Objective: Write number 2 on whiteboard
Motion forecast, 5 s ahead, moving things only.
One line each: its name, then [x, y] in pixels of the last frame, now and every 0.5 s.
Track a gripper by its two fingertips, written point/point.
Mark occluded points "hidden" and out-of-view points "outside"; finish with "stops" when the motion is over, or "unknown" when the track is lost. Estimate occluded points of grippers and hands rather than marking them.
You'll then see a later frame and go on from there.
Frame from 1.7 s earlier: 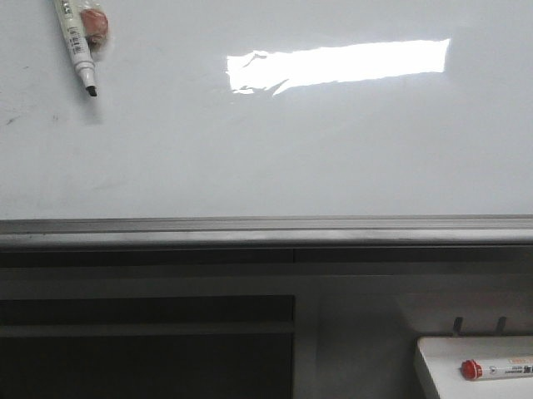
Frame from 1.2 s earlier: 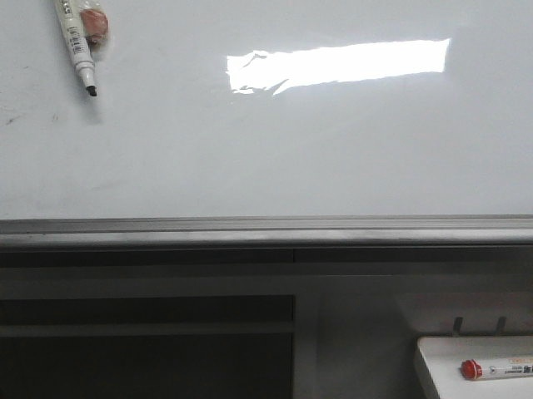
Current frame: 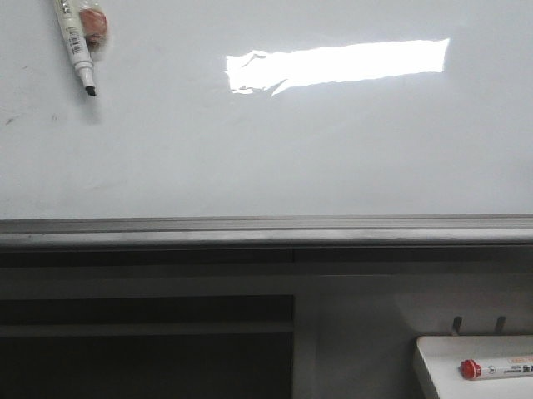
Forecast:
black-tipped marker with taped red magnet: [80, 35] [80, 35] [80, 35] [80, 35] [80, 35] [78, 35] [73, 34] [69, 33] [64, 25] hidden hidden
left gripper: outside outside outside outside outside outside outside [77, 52]/[60, 65] [72, 42]/[55, 54] outside outside

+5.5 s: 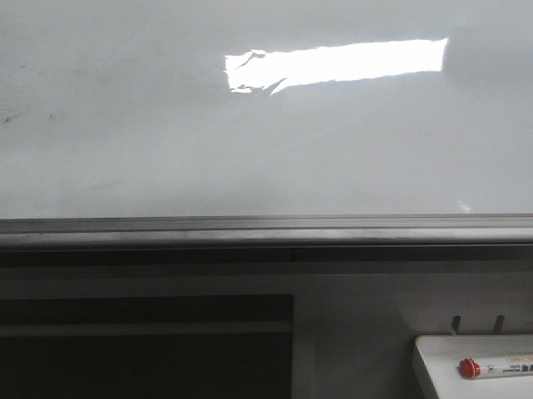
black-tipped marker with taped red magnet: hidden hidden hidden [157, 16] [152, 37] [165, 44] [203, 34] [237, 17] [257, 68] [214, 143] [318, 120]
right gripper: outside outside outside outside [148, 18]/[139, 1] [157, 29]/[144, 3] [183, 32]/[170, 4] outside [255, 47]/[246, 12] [204, 120]/[195, 46] [312, 95]/[316, 45]

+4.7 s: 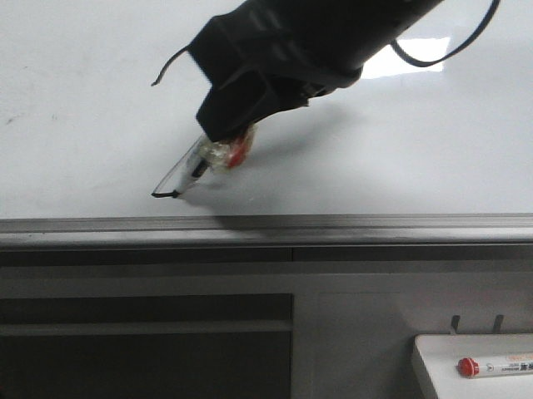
black-tipped marker with taped red magnet: [215, 152] [386, 98] [377, 15] hidden hidden hidden hidden hidden hidden hidden [18, 49]
right gripper: [206, 130]/[196, 52] [383, 72]/[396, 40] outside outside outside outside outside outside outside outside outside

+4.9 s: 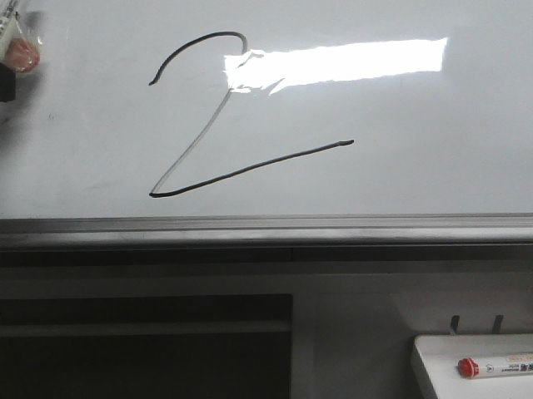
black-tipped marker with taped red magnet: [12, 48] [43, 52] [46, 57] stops
left gripper: [0, 35]/[12, 86] [58, 33]/[57, 85] [69, 32]/[68, 83] outside outside outside outside outside outside outside outside

